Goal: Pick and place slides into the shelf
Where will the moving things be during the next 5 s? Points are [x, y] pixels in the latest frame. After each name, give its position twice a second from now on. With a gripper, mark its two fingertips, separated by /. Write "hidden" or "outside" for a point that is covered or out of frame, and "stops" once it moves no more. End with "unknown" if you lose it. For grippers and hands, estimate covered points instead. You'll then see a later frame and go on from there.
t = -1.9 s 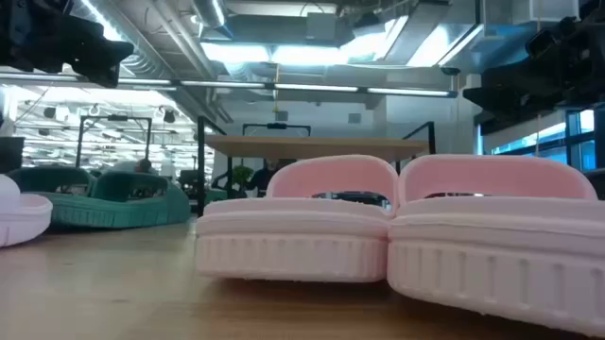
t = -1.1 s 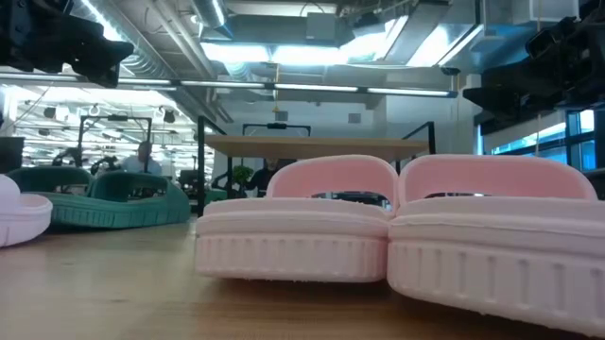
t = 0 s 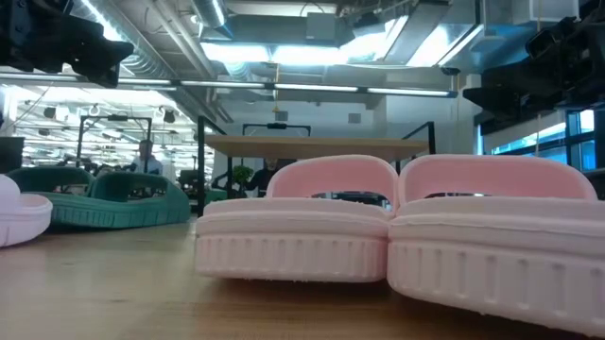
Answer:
robot's left gripper: [130, 48]/[101, 31] [130, 48]/[102, 31] [130, 48]/[102, 31] [130, 48]/[102, 31] [130, 48]/[102, 31] [130, 45]/[102, 34] [131, 34]/[102, 18] [157, 43]/[142, 38] [168, 80]/[154, 83] [132, 95]/[118, 95] [94, 144]/[80, 153]
robot's right gripper: [484, 75]/[464, 92] [484, 75]/[464, 92] [484, 75]/[464, 93] [484, 64]/[465, 89] [484, 64]/[465, 89] [484, 64]/[465, 90] [484, 63]/[465, 90] [475, 69]/[461, 95] [472, 71]/[460, 97] [471, 78]/[460, 104] [471, 83]/[460, 106]

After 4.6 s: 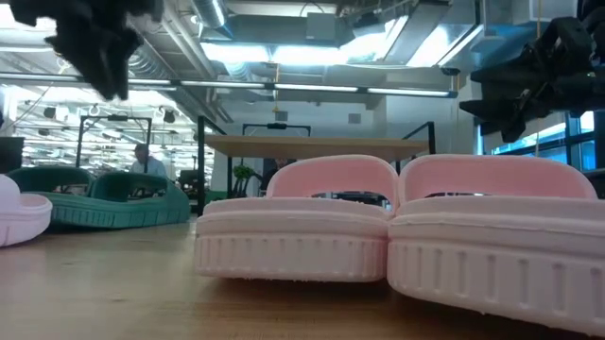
dark green slide sandal: [45, 193] [45, 193] [45, 193] [45, 193] [43, 189] [55, 115] [184, 46] [264, 45] [281, 71] [281, 86] [281, 100]
dark green slide sandal: [115, 202] [115, 202] [115, 202] [115, 202] [115, 202] [133, 204] stops
robot's left gripper: [121, 105]/[107, 106] [92, 150]/[77, 160] [70, 170]/[53, 185] [58, 178]/[47, 190] [52, 177]/[51, 178] [86, 128]/[86, 128] [193, 45]/[193, 45] [284, 39]/[284, 39] [289, 62]/[289, 62] [281, 93]/[281, 93] [276, 96]/[276, 97]

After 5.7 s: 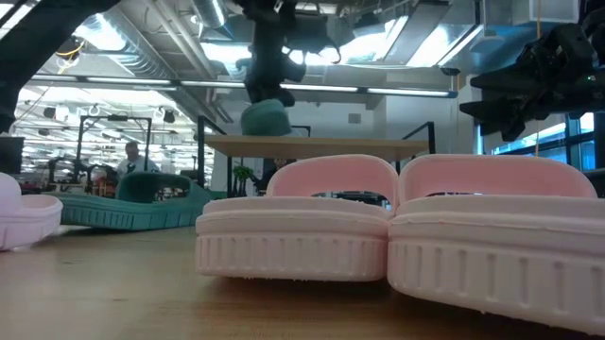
robot's left gripper: [259, 118]/[259, 118] [259, 123]/[260, 124] [264, 125]/[266, 126] [264, 124]/[266, 127] [263, 125]/[269, 132] [263, 123]/[270, 133] [263, 121]/[273, 134] [264, 116]/[274, 126] [253, 84]/[259, 92] [236, 21]/[231, 12] [181, 61]/[159, 53]

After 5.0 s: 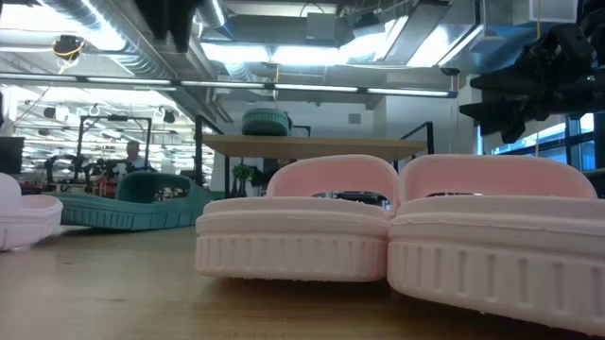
dark green slide sandal: [133, 204] [133, 204] [134, 204] [134, 203] [134, 190] [149, 136] [238, 36] [304, 23] [319, 63] [320, 103] [318, 113]
robot's left gripper: [181, 61]/[159, 53] [166, 151]/[145, 172] [172, 173]/[160, 198] [185, 178]/[176, 201] [178, 194]/[177, 196] [163, 159]/[162, 159] [259, 15]/[259, 15] [298, 21]/[298, 21] [320, 62]/[320, 62] [317, 98]/[317, 98] [319, 106]/[319, 107]

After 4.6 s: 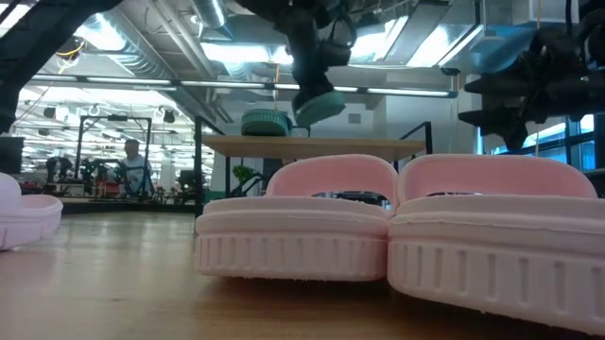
dark green slide sandal: [319, 108] [318, 114] [317, 117] [317, 122] [316, 126] stops
robot's left gripper: [316, 100]/[316, 101] [319, 107]/[319, 107] [319, 110]/[319, 111] [319, 117]/[319, 117] [319, 125]/[319, 125] [322, 126]/[322, 128] [321, 126]/[322, 130] [318, 122]/[319, 130] stops

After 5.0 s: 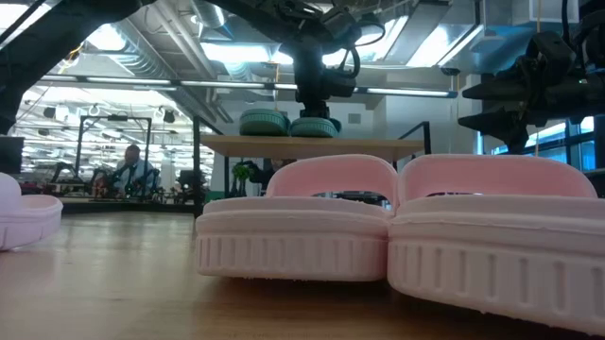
robot's left gripper: [318, 121]/[319, 129] [320, 119]/[321, 126] [318, 112]/[319, 119] [310, 113]/[312, 121] [303, 117]/[305, 124] [306, 121]/[308, 128] [310, 57]/[312, 57] outside [261, 6]/outside [252, 71]/[256, 65] [258, 102]/[262, 99]
robot's right gripper: [463, 96]/[459, 120] [463, 96]/[459, 120] [463, 96]/[459, 120] [463, 96]/[459, 120] [463, 96]/[459, 121] [463, 96]/[459, 120] [462, 100]/[458, 124] [462, 112]/[457, 135] [465, 111]/[458, 134] [463, 94]/[455, 117] [463, 93]/[455, 117]

